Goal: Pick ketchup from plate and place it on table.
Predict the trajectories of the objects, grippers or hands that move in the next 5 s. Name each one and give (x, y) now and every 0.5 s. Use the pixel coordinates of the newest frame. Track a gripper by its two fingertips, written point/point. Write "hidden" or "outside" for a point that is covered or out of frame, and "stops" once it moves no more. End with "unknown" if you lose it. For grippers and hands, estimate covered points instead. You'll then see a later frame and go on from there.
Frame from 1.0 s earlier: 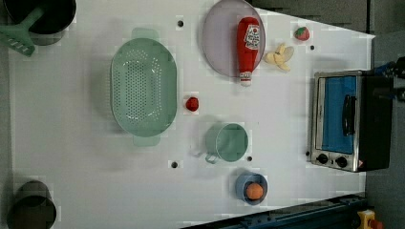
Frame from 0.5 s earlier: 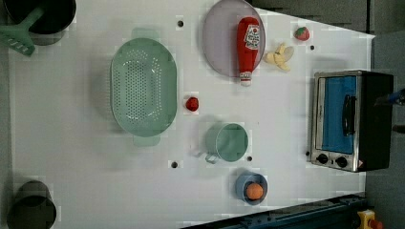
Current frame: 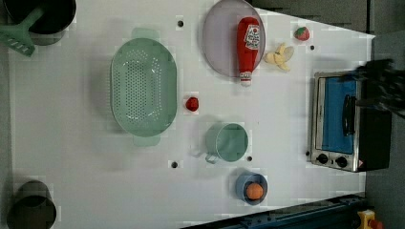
red ketchup bottle: (248, 47) (248, 47) (248, 47) (248, 47) (248, 47) (250, 47) (254, 46) (279, 51) (336, 56) (349, 93) (304, 116)
black robot gripper: (339, 79)/(355, 103) (289, 81)/(309, 94) (265, 72)/(286, 80) (251, 55)/(271, 62) (240, 47)/(258, 54) (235, 47)/(253, 52) (240, 46)/(257, 50) (263, 50)/(281, 54) (316, 53)/(336, 58) (331, 89)/(350, 96) (288, 114)/(307, 120)

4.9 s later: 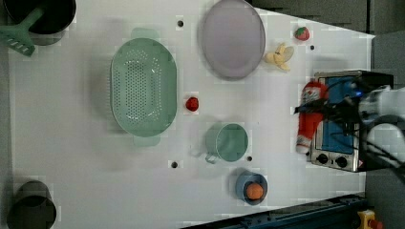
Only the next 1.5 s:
red ketchup bottle: (311, 114) (282, 125) (271, 129) (268, 130)
black robot gripper: (294, 111)/(313, 117) (269, 123)/(287, 129) (287, 109)/(306, 122) (324, 86)/(342, 107)

